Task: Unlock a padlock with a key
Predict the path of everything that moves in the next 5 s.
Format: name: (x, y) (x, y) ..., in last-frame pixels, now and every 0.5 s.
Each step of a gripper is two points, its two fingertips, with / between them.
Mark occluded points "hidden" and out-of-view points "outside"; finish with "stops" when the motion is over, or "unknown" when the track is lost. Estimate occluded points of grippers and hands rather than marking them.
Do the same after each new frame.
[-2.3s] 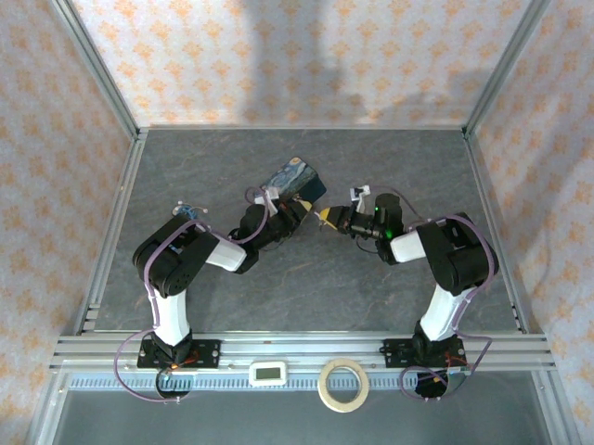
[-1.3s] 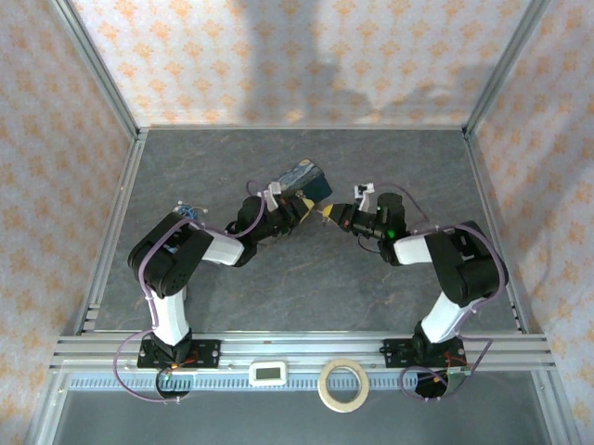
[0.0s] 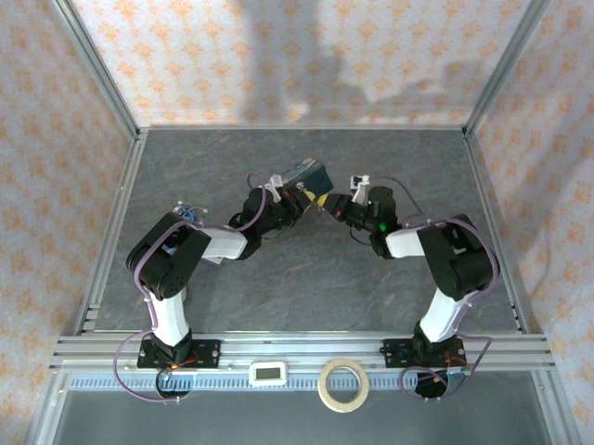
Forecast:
blue Starry Night tin box: (304, 181) (307, 179) (308, 170) (310, 172) (309, 188) (311, 190) stops
small black padlock: (309, 196) (310, 194) (310, 190) (311, 195) (313, 204) (314, 211) (315, 219) (316, 223) hidden hidden hidden
silver keys on ring: (319, 204) (321, 203) (322, 197) (323, 202) (323, 214) (324, 222) (326, 231) (327, 235) hidden hidden hidden
robot's left gripper: (320, 197)/(320, 197) (320, 195)/(320, 194) (318, 191)/(319, 191) (320, 195)/(320, 195) (322, 205)/(322, 205) (324, 212)/(324, 212) (321, 218)/(321, 218) (309, 223)/(318, 219) (276, 207)/(284, 199) (266, 208)/(273, 200) (267, 206)/(273, 197)
robot's right gripper: (316, 202)/(316, 202) (317, 200)/(317, 200) (317, 196)/(317, 196) (318, 201)/(318, 201) (319, 214)/(319, 214) (322, 218)/(321, 224) (327, 227)/(329, 235) (334, 214)/(342, 220) (307, 216)/(319, 215) (301, 232)/(317, 225) (302, 230)/(315, 224)

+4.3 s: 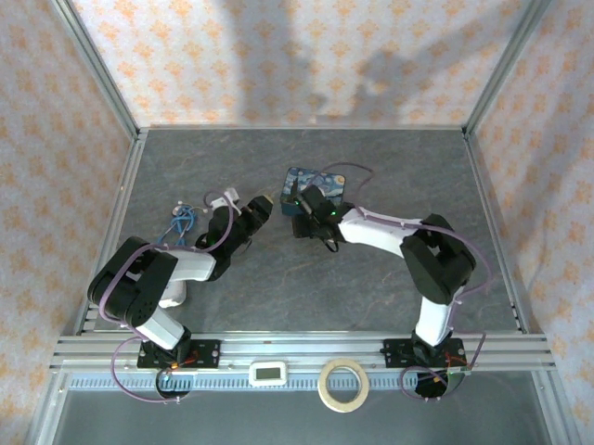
silver keys on ring: hidden hidden hidden hidden (329, 238) hidden hidden hidden hidden hidden (323, 227)
robot's left gripper: (266, 205)/(274, 197) (266, 206)/(273, 197) (266, 207)/(272, 199) (268, 208)/(273, 200) (271, 209)/(275, 202) (286, 217)/(291, 211) (305, 214)/(309, 208) (310, 209)/(313, 205) stops
robot's right gripper: (295, 230)/(312, 225) (303, 231)/(316, 225) (302, 230)/(314, 224) (308, 226)/(311, 224) (311, 227)/(313, 225) (315, 221)/(316, 219) (310, 219)/(311, 217) (309, 221)/(309, 219) (308, 223)/(309, 221) (308, 213)/(324, 202) (330, 192)/(351, 196)

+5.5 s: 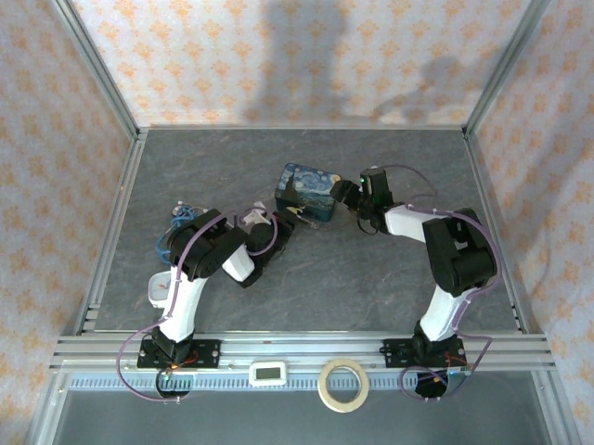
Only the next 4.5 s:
small black padlock: (303, 216) (300, 231) (297, 246) (295, 256) stops
silver keys on ring: (313, 224) (308, 240) (304, 256) (301, 267) stops
robot's left gripper: (299, 208)/(299, 208) (291, 210)/(291, 210) (292, 224)/(292, 224) (298, 243)/(298, 243) (282, 240)/(298, 236) (207, 189)/(234, 180) (168, 202)/(198, 192) (165, 214)/(195, 206) (166, 204)/(197, 197) (165, 204)/(198, 196)
robot's right gripper: (330, 192)/(348, 199) (329, 190)/(346, 197) (335, 172)/(361, 176) (349, 187)/(377, 190) (375, 191)/(405, 195) (393, 197)/(424, 199) (400, 206)/(433, 209) stops

